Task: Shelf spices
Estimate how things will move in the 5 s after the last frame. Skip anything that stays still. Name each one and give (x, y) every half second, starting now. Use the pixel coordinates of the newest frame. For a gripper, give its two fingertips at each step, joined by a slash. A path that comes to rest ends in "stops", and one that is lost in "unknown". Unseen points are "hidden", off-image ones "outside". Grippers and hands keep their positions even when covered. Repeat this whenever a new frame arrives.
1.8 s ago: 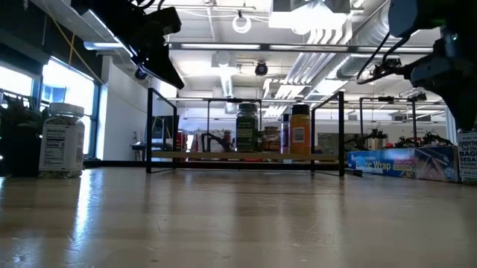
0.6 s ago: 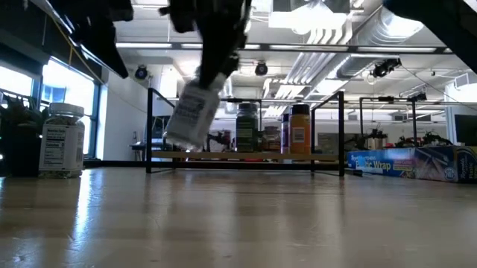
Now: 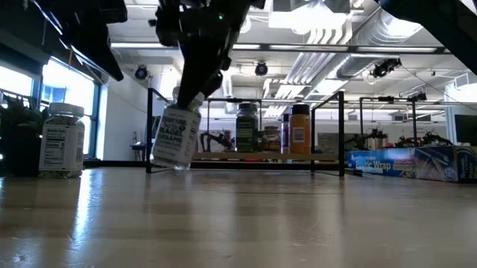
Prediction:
white-capped bagel seasoning jar: (178, 128) (183, 142) (187, 155) (191, 166) (191, 166) (189, 166) (184, 136) (183, 75) (181, 41) (182, 26) (182, 24)
robot's left gripper: (123, 79)/(123, 79) (143, 72)/(140, 65) (140, 84)/(135, 74) (138, 84)/(132, 75) (127, 86)/(121, 81) (127, 85)/(121, 80) (142, 56)/(138, 50) (160, 37)/(155, 17) (170, 38)/(160, 6) (177, 11)/outside (184, 12)/outside
robot's right gripper: (184, 108)/(187, 115) (171, 91)/(175, 96) (163, 117)/(167, 121) (185, 108)/(184, 115) (198, 147)/(199, 143) (195, 185)/(197, 179) (168, 137)/(179, 142) (162, 70)/(175, 86) (162, 26)/(175, 45) (161, 14)/(173, 35) (161, 14)/(173, 35)

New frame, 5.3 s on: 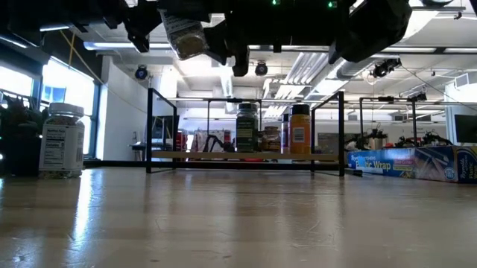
white-capped bagel seasoning jar: (183, 22) (200, 46) (209, 81) (214, 122) (213, 131) (212, 133) stops
robot's left gripper: outside (208, 18)/(207, 8) (214, 86)/(217, 81) (221, 113)/(223, 110) (215, 119)/(217, 118) (214, 120)/(217, 119) (207, 113)/(210, 114) (204, 116)/(207, 118) (190, 90)/(192, 91) (130, 68)/(107, 61) (87, 102)/(57, 95)
robot's right gripper: (159, 10)/(174, 35) (201, 88)/(218, 99) (222, 73)/(243, 80) (222, 72)/(243, 81) (221, 74)/(242, 84) (220, 74)/(241, 84) (220, 74)/(241, 84) (219, 74)/(241, 85) (220, 74)/(241, 85) (207, 68)/(227, 80) (205, 65)/(225, 77)

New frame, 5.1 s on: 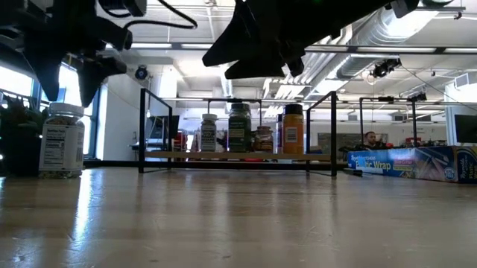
white-capped bagel seasoning jar: (63, 141) (67, 141) (93, 141) (137, 141) (142, 142) (142, 141) (143, 135) (182, 100) (195, 127) (202, 130) (207, 131)
robot's left gripper: (87, 107)/(56, 101) (77, 121)/(50, 114) (96, 121)/(90, 115) (133, 119)/(140, 108) (134, 118)/(117, 112) (154, 112)/(136, 106) (151, 127)/(136, 124) (183, 88)/(178, 86) (196, 113)/(195, 113) (204, 117)/(203, 120) (209, 114)/(207, 118)

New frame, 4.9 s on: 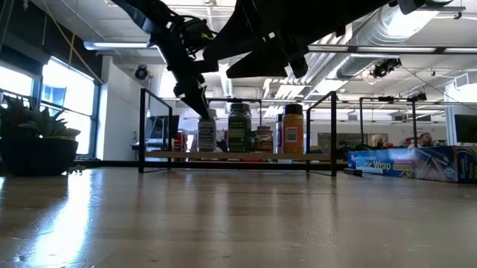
white-capped bagel seasoning jar: hidden hidden hidden hidden hidden hidden hidden (3, 130) (66, 113) (187, 95) (193, 111)
robot's left gripper: (209, 114)/(207, 118) (209, 113)/(208, 117) (209, 111)/(207, 118) (206, 81)/(205, 87) (134, 50)/(100, 40) (34, 74)/outside (21, 110)/outside (21, 113)/outside (90, 69)/(64, 58) (194, 87)/(187, 86) (202, 111)/(196, 112)
robot's right gripper: (205, 60)/(226, 75) (205, 60)/(226, 75) (205, 59)/(226, 74) (205, 59)/(226, 74) (205, 64)/(224, 76) (197, 47)/(216, 60) (196, 42)/(216, 58) (196, 42)/(216, 58) (196, 42)/(216, 58) (196, 40)/(217, 58) (197, 35)/(218, 54)

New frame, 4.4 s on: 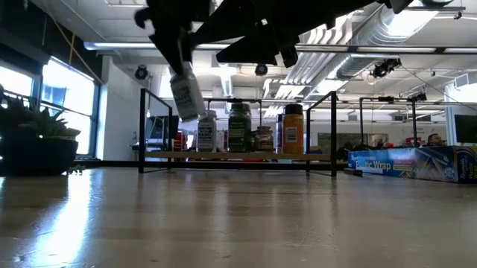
white-capped bagel seasoning jar: (186, 92) (192, 108) (197, 123) (201, 129) stops
robot's left gripper: (189, 76)/(181, 74) (201, 112)/(194, 112) (204, 111)/(199, 111) (209, 109)/(204, 111) (213, 87)/(208, 89) (208, 29)/(203, 19) (199, 65)/(195, 62) (190, 82)/(185, 82) (191, 83)/(185, 80) (190, 83)/(183, 80) (163, 67)/(158, 64)
robot's right gripper: (196, 42)/(216, 59) (197, 35)/(218, 54) (197, 36)/(218, 55) (197, 35)/(218, 55) (200, 35)/(221, 53) outside outside outside outside outside outside

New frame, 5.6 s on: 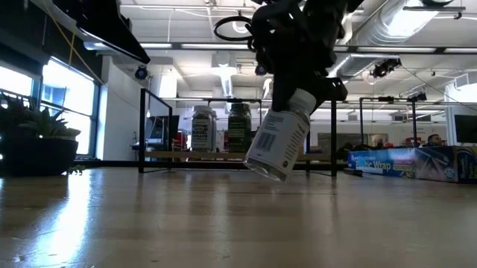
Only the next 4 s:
white-capped bagel seasoning jar: (281, 135) (258, 140) (250, 141) (250, 141) (223, 139) (196, 138) (194, 138) (198, 138) (203, 138)
robot's left gripper: (151, 60)/(147, 56) (157, 64)/(145, 50) (152, 68)/(131, 46) (196, 127)/(179, 111) (189, 153)/(181, 148) (191, 149)/(187, 146) (156, 136)/(147, 130) (177, 104)/(172, 92) (201, 98)/(192, 82)
robot's right gripper: (281, 113)/(296, 126) (256, 101)/(277, 121) (260, 54)/(273, 82) (279, 141)/(288, 148) (242, 130)/(250, 138) (213, 133)/(224, 140) (228, 138)/(239, 142) (256, 160)/(265, 159) (256, 158)/(264, 157)

